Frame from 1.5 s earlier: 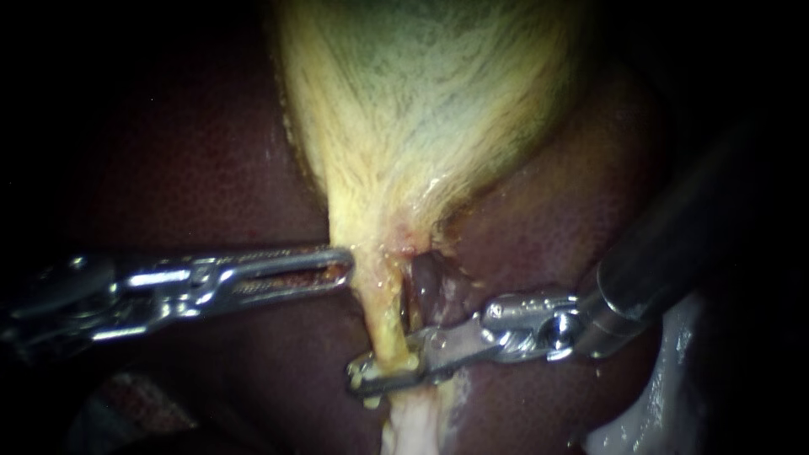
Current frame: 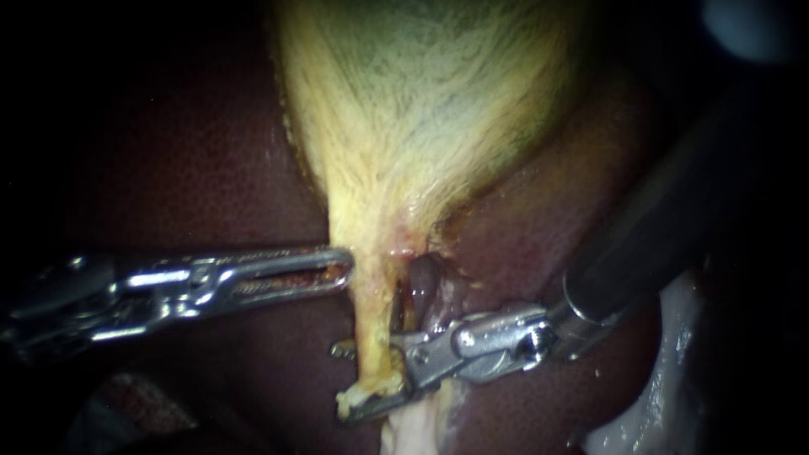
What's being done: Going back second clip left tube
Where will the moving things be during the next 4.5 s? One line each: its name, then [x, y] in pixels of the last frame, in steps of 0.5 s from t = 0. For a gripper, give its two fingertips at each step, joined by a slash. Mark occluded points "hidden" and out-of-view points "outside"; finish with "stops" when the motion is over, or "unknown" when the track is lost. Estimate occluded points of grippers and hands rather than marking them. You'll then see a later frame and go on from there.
white surgical clip: [370, 394] [383, 407] [401, 407] [397, 398] [398, 383] [383, 382] [387, 374] [389, 365] stops
white surgical clip: [375, 404] [386, 417] [403, 418] [399, 409] [400, 395] [387, 394] [392, 385] [393, 377] stops
yellowish tube (cystic duct): [374, 336] [378, 341] [386, 340] [383, 335] [385, 329] [383, 332] [384, 328] [386, 324] stops
right gripper: [332, 350]/[341, 418] [336, 368]/[355, 436] [354, 368]/[375, 439] [353, 359]/[373, 428] [358, 343]/[376, 414] [341, 364]/[357, 433] [364, 345]/[379, 415] [419, 309]/[429, 385] [483, 262]/[491, 340] [497, 257]/[504, 336]

